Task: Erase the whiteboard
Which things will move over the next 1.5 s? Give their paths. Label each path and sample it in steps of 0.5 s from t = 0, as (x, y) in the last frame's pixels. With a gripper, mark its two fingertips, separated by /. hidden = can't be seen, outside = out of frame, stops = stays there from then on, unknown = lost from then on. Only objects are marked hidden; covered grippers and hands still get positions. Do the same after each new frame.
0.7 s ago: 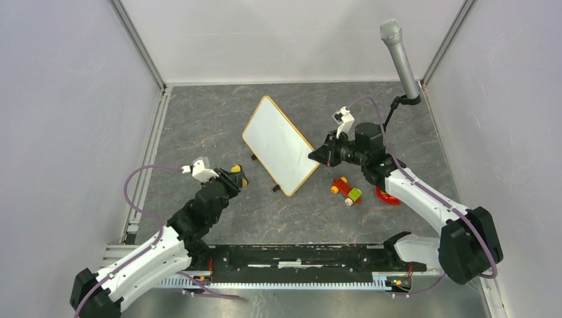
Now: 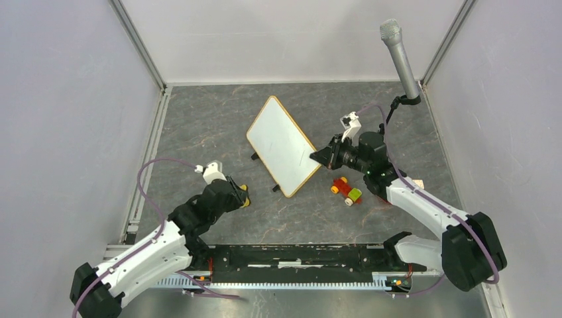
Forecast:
yellow bone-shaped eraser: (245, 196) (247, 212) stops
robot's left gripper: (239, 194)/(245, 192) (234, 208)/(251, 203) (226, 192)/(246, 187) (152, 154)/(170, 159)
robot's right gripper: (311, 155)/(312, 155) (305, 166)/(317, 161) (321, 176)/(340, 163) (380, 154)/(412, 135)

